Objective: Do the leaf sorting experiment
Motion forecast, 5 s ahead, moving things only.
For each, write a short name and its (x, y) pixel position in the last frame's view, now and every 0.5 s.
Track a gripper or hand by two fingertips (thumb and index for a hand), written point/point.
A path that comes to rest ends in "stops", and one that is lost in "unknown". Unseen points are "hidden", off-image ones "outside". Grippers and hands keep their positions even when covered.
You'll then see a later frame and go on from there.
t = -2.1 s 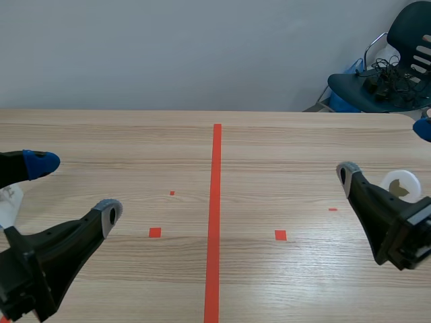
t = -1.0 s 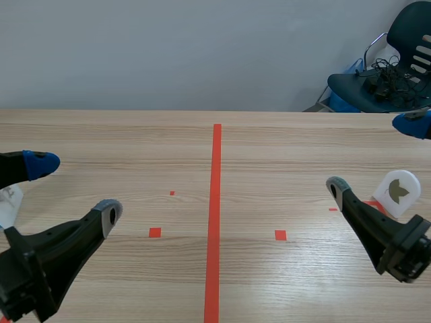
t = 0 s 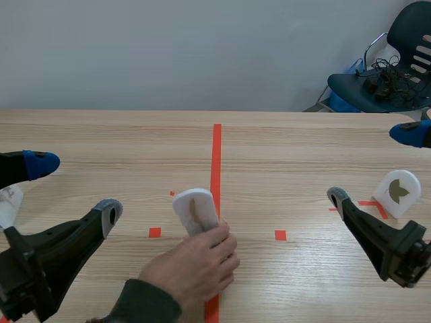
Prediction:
tall white card with narrow leaf and teal block: (201, 225) (219, 227) (219, 227) (219, 227) (219, 228) (218, 229) (289, 186) (390, 179) (400, 189) (410, 200) (417, 206)
human hand: (188, 238)/(225, 224) (168, 285)/(213, 269) outside outside outside outside outside outside outside outside outside
robot's right gripper: (329, 184)/(390, 127) (322, 193)/(378, 134) (300, 226)/(336, 180) (226, 228)/(265, 188) (195, 241)/(229, 205) (214, 223)/(218, 219) (287, 179)/(290, 176) (386, 174)/(390, 171) (409, 171)/(414, 170) (419, 186)/(424, 185) (422, 185)/outside

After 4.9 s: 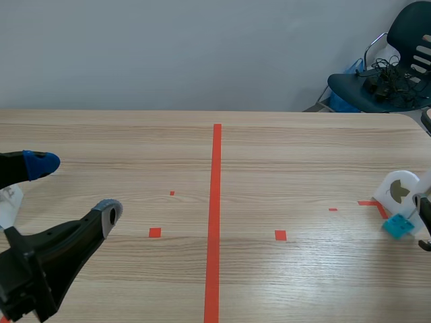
white card with compound leaf and green block: hidden hidden hidden hidden (206, 200) (206, 200) (206, 200) (206, 200) (209, 202) (200, 205) (134, 196)
robot's left gripper: (59, 165)/(113, 200) (59, 165)/(113, 200) (59, 164)/(113, 200) (59, 164)/(113, 200) (59, 165)/(113, 200) (70, 165)/(122, 207) (134, 199)/(174, 232) (177, 190)/(215, 220) (204, 196)/(216, 205) (219, 196)/(220, 196) (111, 197)/(111, 197)
robot's right gripper: (422, 191)/outside outside (386, 125)/outside (373, 159)/(420, 112) (372, 165)/(418, 122) stops

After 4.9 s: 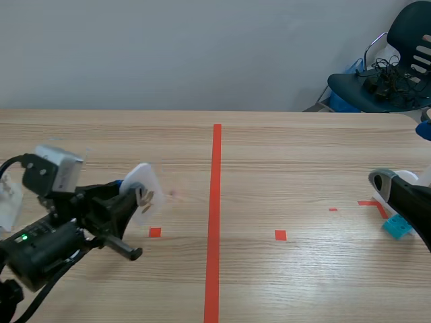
white card with compound leaf and green block: (142, 194) (101, 202) (60, 211) (19, 219) stops
white card with fern leaf and red block: hidden hidden hidden hidden (183, 258) (213, 249) (213, 249) (213, 249) (212, 247) (206, 234) (176, 219)
human hand: outside outside outside outside (161, 260)/(211, 253) (178, 273)/(237, 275) outside outside outside outside outside
robot's left gripper: (142, 184)/(142, 184) (18, 187)/(19, 187) (1, 205)/(19, 204) outside/(52, 159) (56, 83)/(116, 114) (113, 130)/(170, 171) (103, 195)/(149, 233) (162, 230)/(198, 275) (200, 233)/(228, 264) (211, 243)/(212, 245) (174, 210)/(175, 210)
robot's right gripper: (371, 168)/(417, 125) (371, 168)/(417, 125) (371, 169)/(417, 126) (371, 169)/(417, 126) (380, 157)/(428, 117) stops

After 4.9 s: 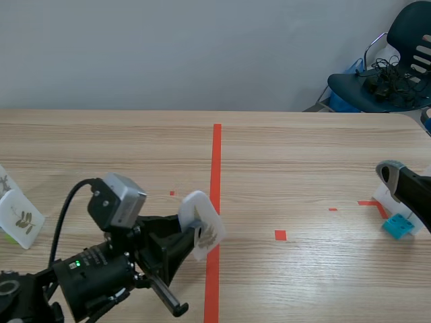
white card with compound leaf and green block: (19, 219) hidden hidden hidden (5, 225) hidden hidden hidden hidden hidden hidden
white card with fern leaf and red block: (201, 225) (76, 198) (33, 203) (32, 211) (33, 214) hidden hidden hidden hidden hidden hidden
white card with round leaf and yellow block: hidden hidden hidden hidden hidden hidden (217, 254) (227, 255) (227, 255) (227, 255) (225, 259)
human hand: outside outside outside outside outside outside (190, 272)/(236, 263) (172, 314)/(217, 295) outside outside outside
robot's left gripper: (198, 224)/(199, 224) (67, 188)/(68, 188) (33, 212)/(34, 212) (21, 200)/(41, 199) outside/(36, 111) (59, 119)/(107, 157) (60, 112)/(109, 152) (59, 111)/(109, 151) (59, 110)/(108, 150) (59, 114)/(108, 153) (59, 114)/(108, 153)
robot's right gripper: (379, 160)/(427, 120) (379, 159)/(427, 119) (379, 159)/(427, 119) (379, 159)/(427, 119) (379, 157)/(428, 117) (399, 136)/outside (399, 137)/outside (379, 160)/(428, 121) (267, 233)/(305, 193) (202, 272)/(240, 222) (204, 266)/(217, 248)

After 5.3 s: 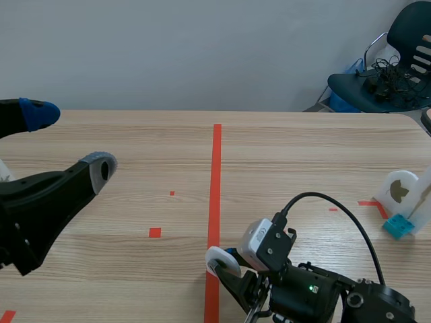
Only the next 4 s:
white card with round leaf and yellow block: (223, 265) (300, 231) (337, 226) (375, 220) (392, 219) (374, 228) (361, 233) stops
robot's right gripper: (209, 257)/(212, 253) (288, 221)/(291, 217) (367, 218)/(371, 216) (383, 199)/(388, 198) (379, 205)/(406, 201) (360, 136)/(392, 123) (389, 86)/outside (361, 160)/(422, 121) (348, 173)/(413, 133)

